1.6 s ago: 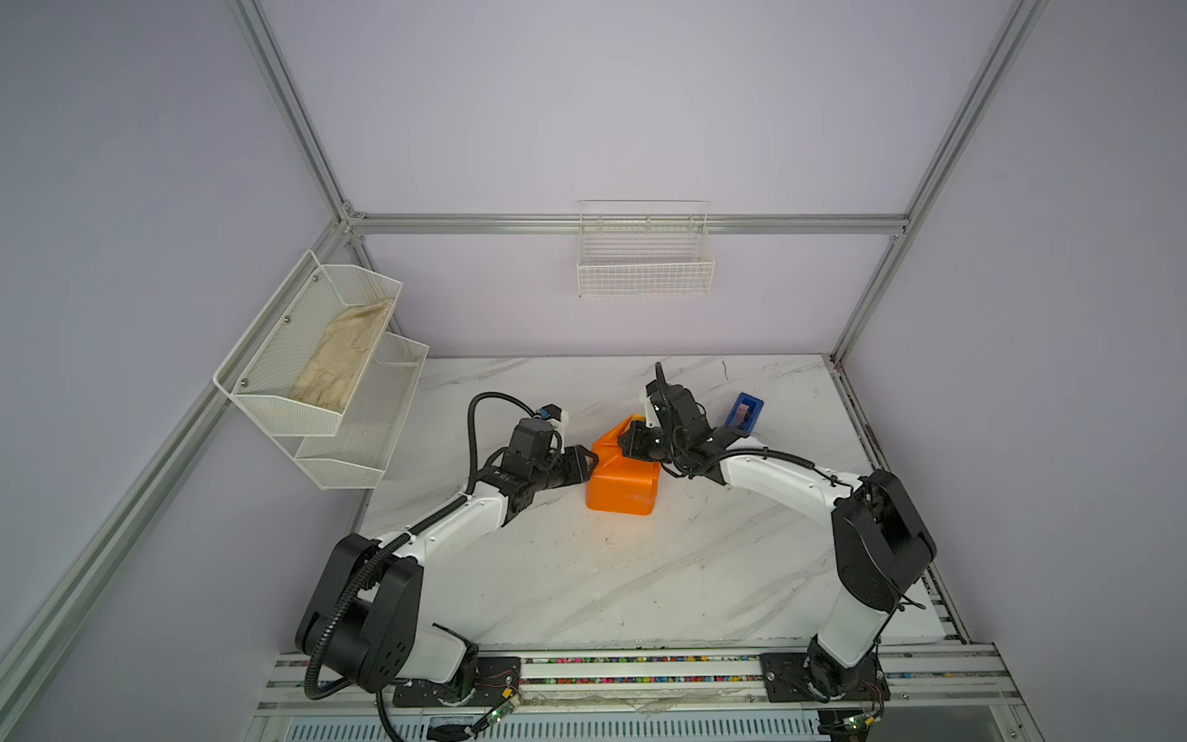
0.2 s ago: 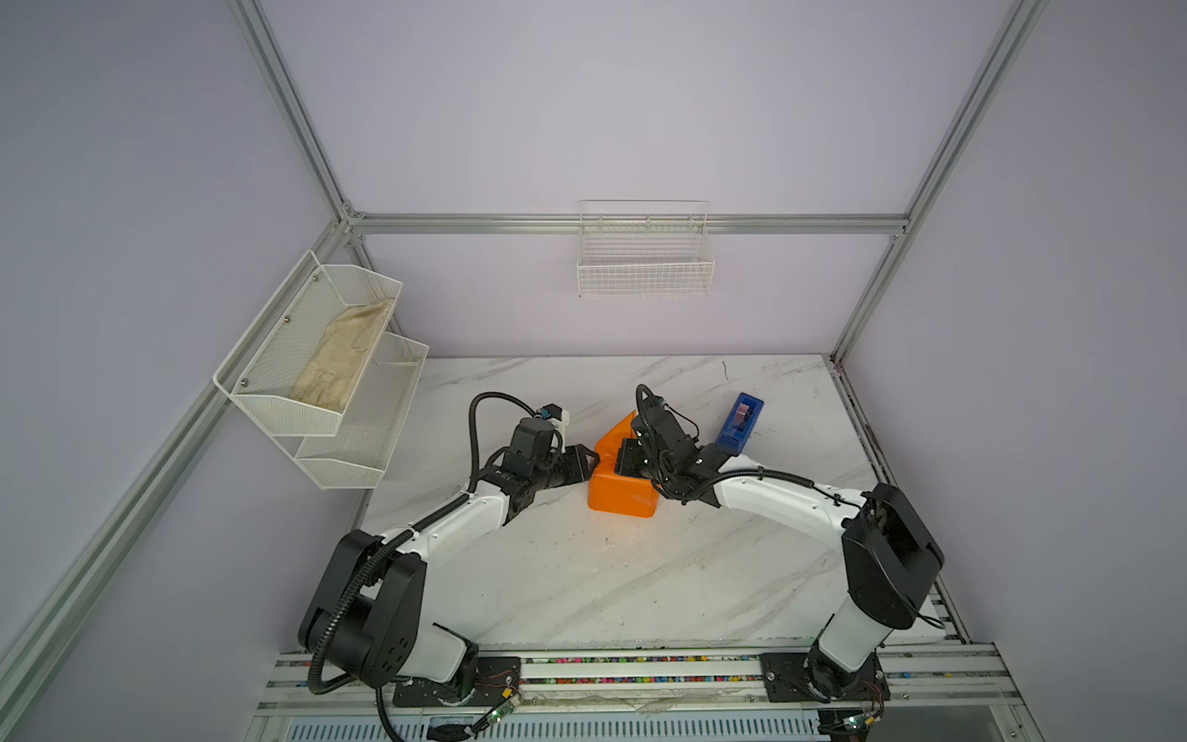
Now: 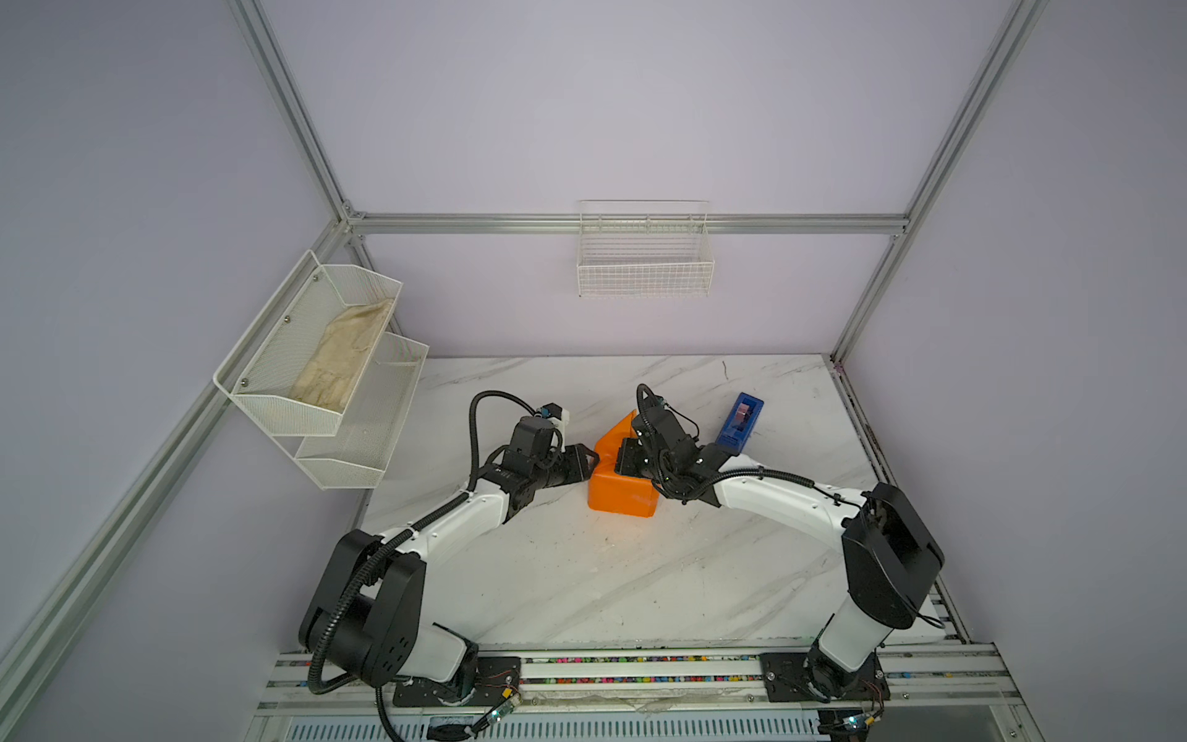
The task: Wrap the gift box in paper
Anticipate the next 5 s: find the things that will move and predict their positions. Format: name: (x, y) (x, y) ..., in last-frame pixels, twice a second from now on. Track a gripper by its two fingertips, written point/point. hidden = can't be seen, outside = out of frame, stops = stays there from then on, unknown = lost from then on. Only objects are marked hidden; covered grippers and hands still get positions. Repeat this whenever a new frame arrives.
robot's left gripper: (582, 462)/(597, 460) (586, 447)/(600, 447) (591, 462)/(604, 461) (593, 462)/(606, 461) (592, 442)/(604, 442) (610, 434)/(618, 436) (612, 440)/(617, 441) (591, 418)/(604, 421) (593, 457)/(606, 456) stops
robot's right gripper: (621, 452)/(622, 453) (620, 452)/(621, 452) (618, 453)/(619, 453) (612, 453)/(613, 453) (613, 453)/(614, 453) (613, 453)/(614, 453) (614, 453)/(615, 454) (615, 452)/(616, 452) (615, 453)/(616, 453) (632, 453)/(633, 453) (686, 432)/(704, 438)

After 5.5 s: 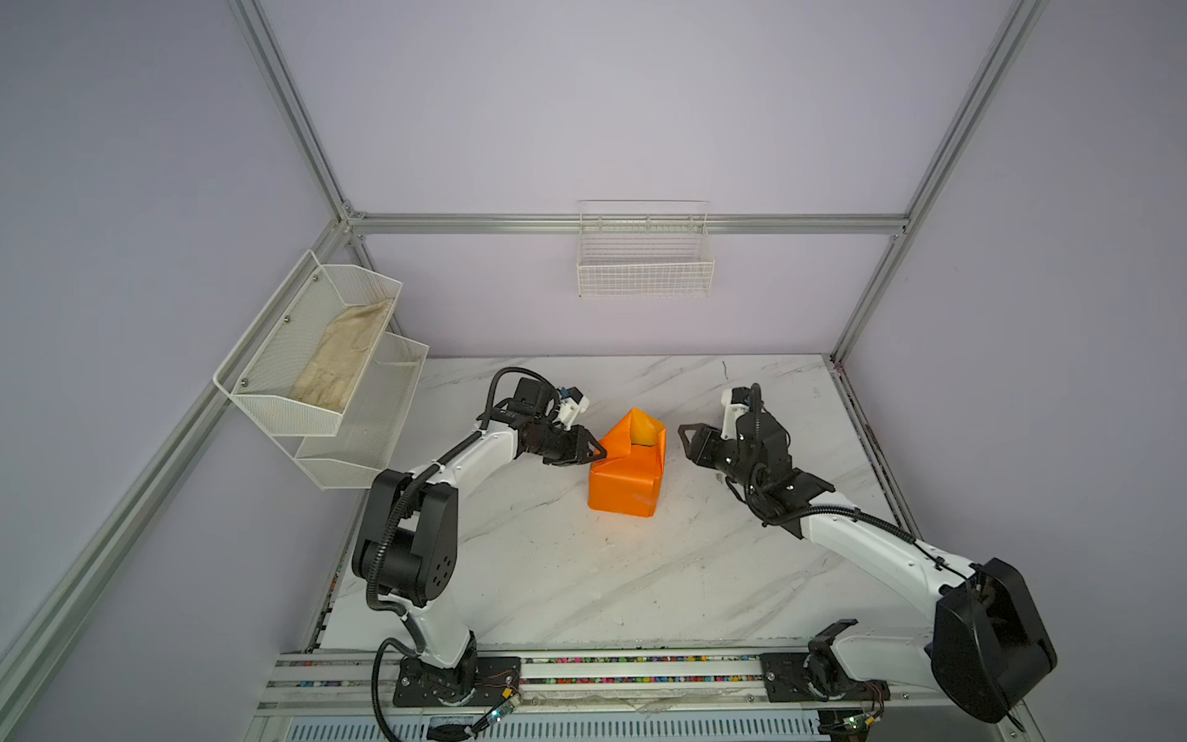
robot's right gripper: (680, 428)/(697, 432) (631, 403)/(650, 399) (613, 421)/(628, 414) (613, 426)/(619, 422) (616, 424)/(619, 421) (620, 419)/(624, 416) (627, 413)/(630, 411) (631, 404)/(637, 401) (682, 409)/(688, 408) (669, 447)/(673, 447) (667, 464)/(673, 465)

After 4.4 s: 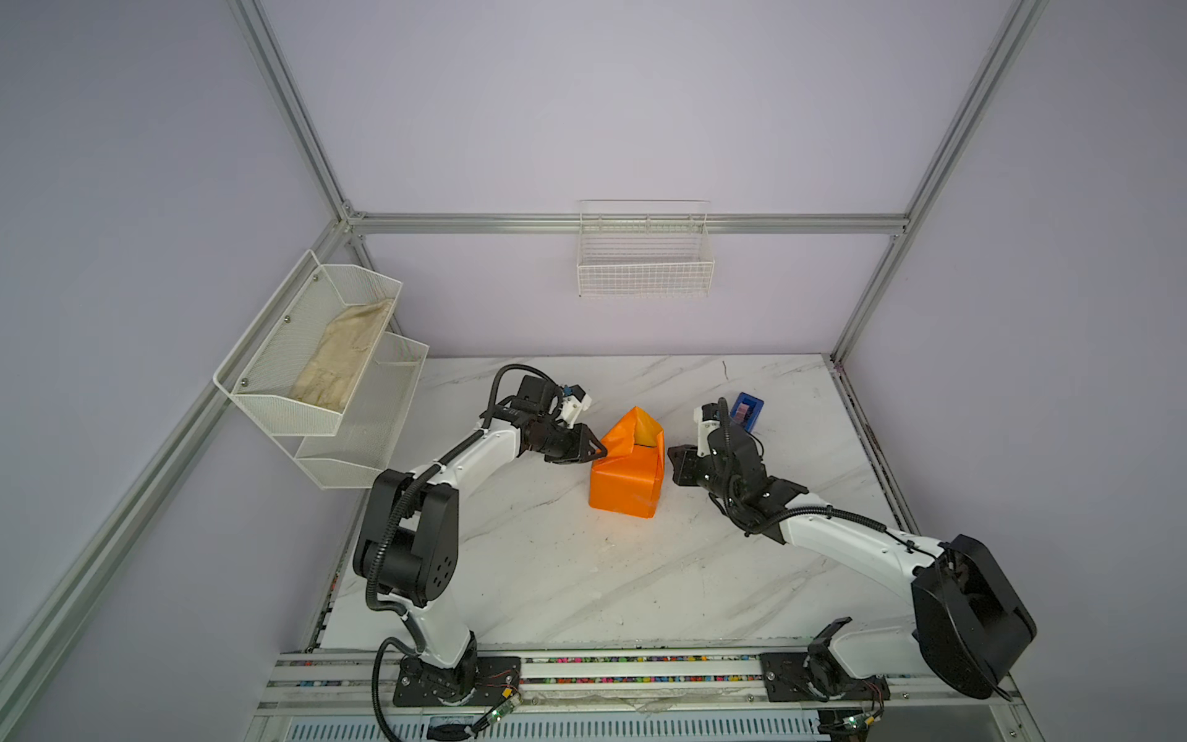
robot's right gripper: (670, 450)/(675, 450) (668, 459)/(673, 460) (663, 472)/(669, 473) (661, 467)/(667, 468) (661, 463)/(666, 464) (660, 462)/(666, 463) (660, 462)/(667, 463) (645, 462)/(654, 463) (638, 463)/(653, 463) (688, 423)/(702, 426) (662, 463)/(675, 466)

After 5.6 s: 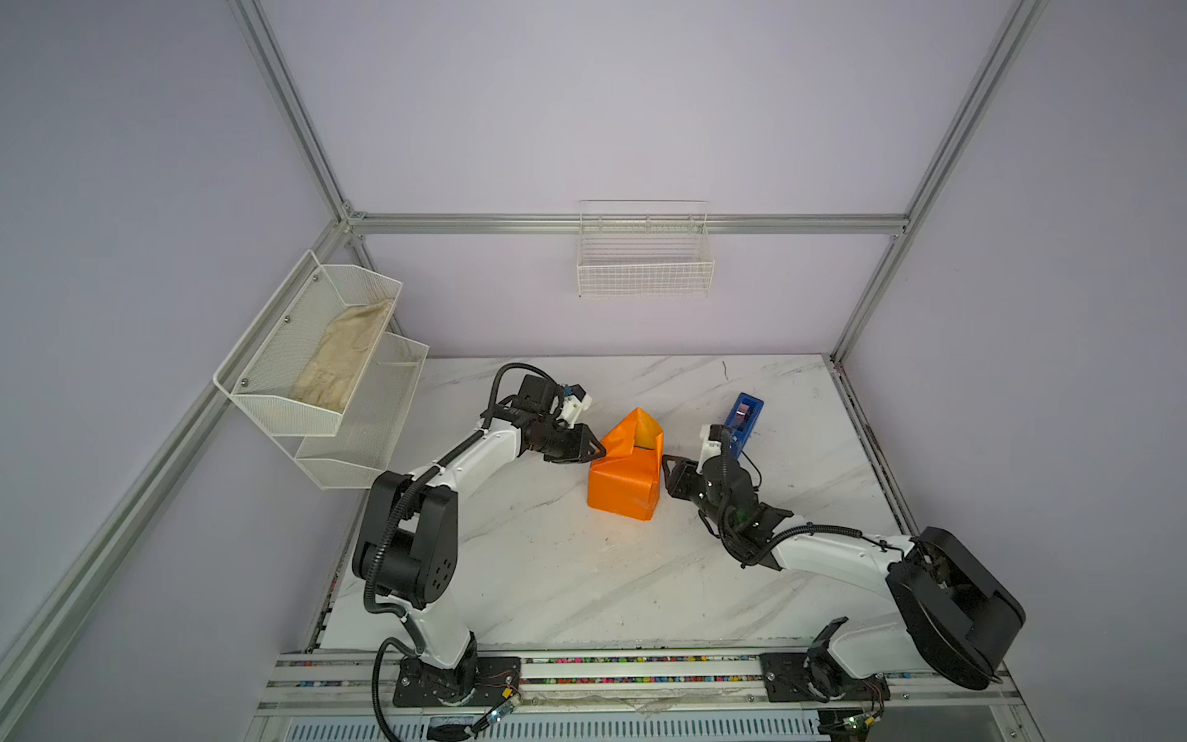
robot's left gripper: (596, 459)/(603, 459) (596, 459)/(603, 459) (596, 459)/(603, 459) (594, 461)/(602, 461) (593, 461)/(602, 461) (588, 455)/(601, 457) (591, 451)/(607, 457) (604, 443)/(616, 449) (609, 443)/(611, 444) (605, 436)/(615, 443) (615, 424)/(625, 431)
robot's right gripper: (663, 457)/(676, 461) (656, 454)/(668, 457) (644, 456)/(660, 458) (638, 449)/(655, 451) (629, 448)/(654, 446) stops

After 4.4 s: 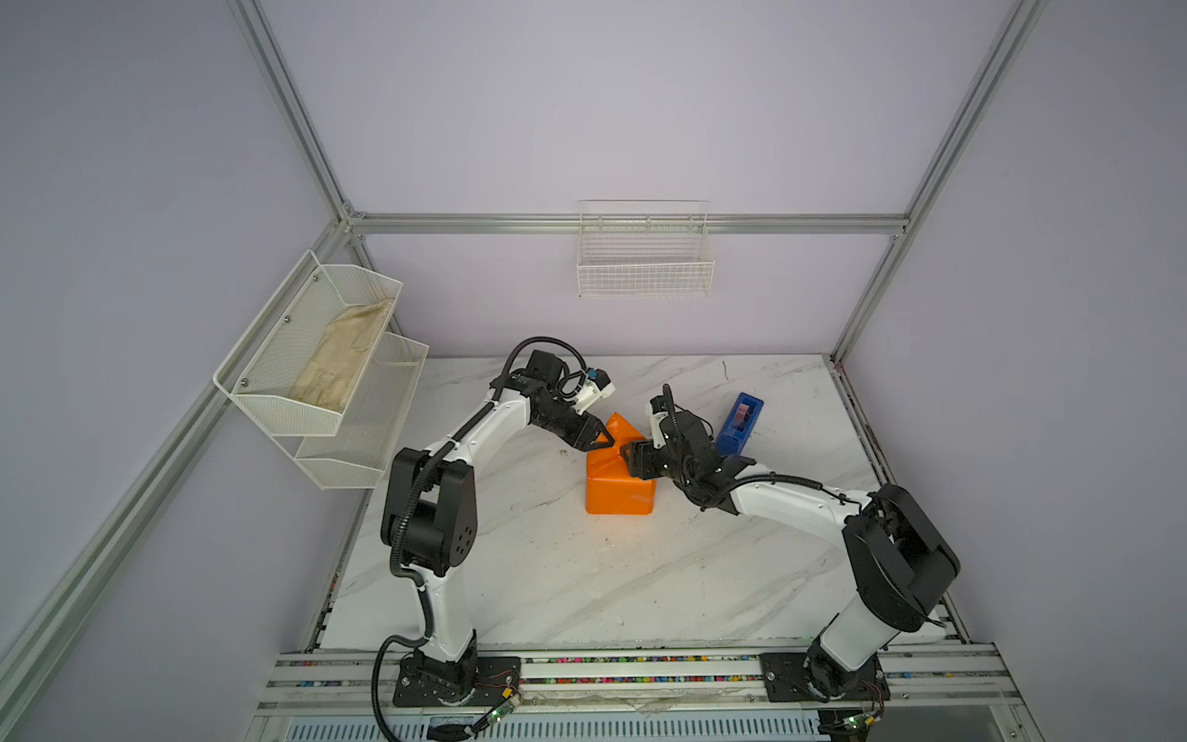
robot's left gripper: (604, 437)/(613, 443) (614, 427)/(624, 434) (619, 425)/(626, 429) (625, 426)/(625, 426) (628, 410)/(629, 411) (621, 410)/(628, 416) (611, 418)/(618, 424) (610, 434)/(615, 439) (615, 415)/(618, 417) (617, 409)/(619, 411) (615, 383)/(625, 390)

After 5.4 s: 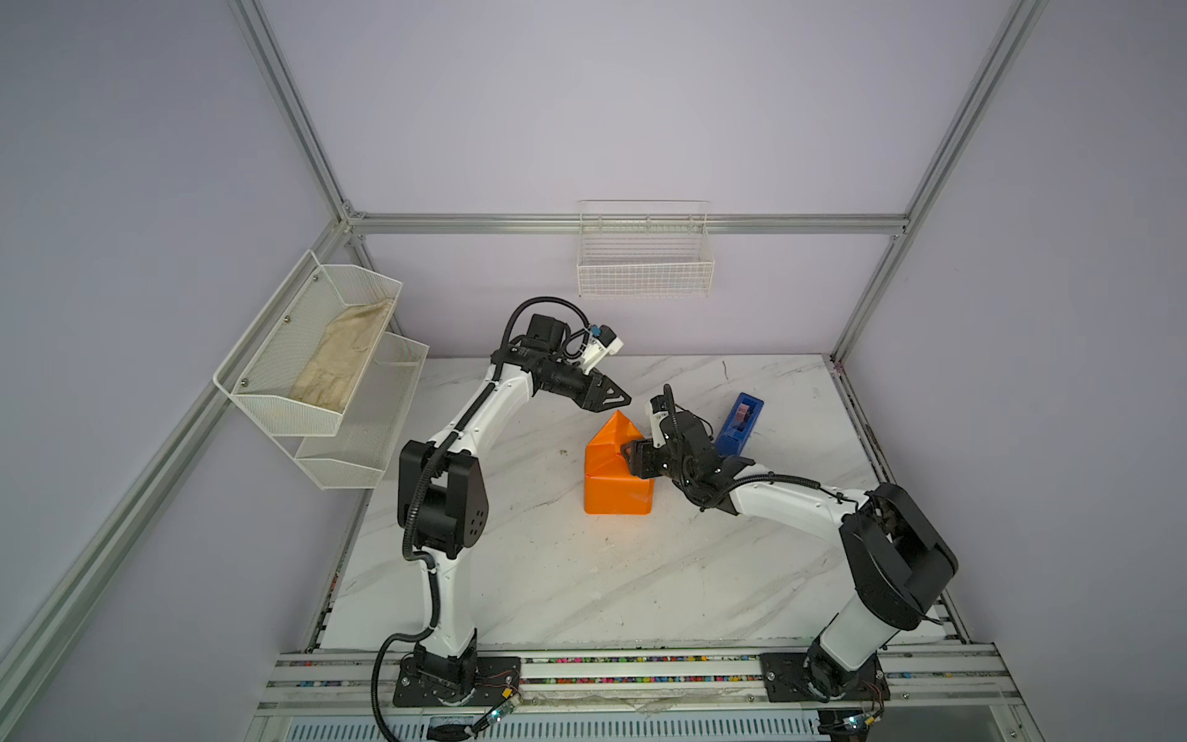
robot's left gripper: (621, 392)/(630, 399) (622, 406)/(629, 411) (625, 410)/(626, 411) (627, 422)/(627, 422) (627, 440)/(628, 440) (626, 446)/(626, 446) (628, 449)/(628, 449) (627, 449)/(628, 449) (625, 460)/(626, 460) stops
robot's right gripper: (621, 452)/(645, 449) (621, 452)/(645, 449) (621, 452)/(644, 448) (621, 453)/(643, 449) (620, 453)/(644, 449) (626, 467)/(650, 461) (646, 482)/(667, 479) (632, 518)/(638, 521) (630, 498)/(631, 499) (637, 481)/(637, 482) (644, 470)/(649, 473)

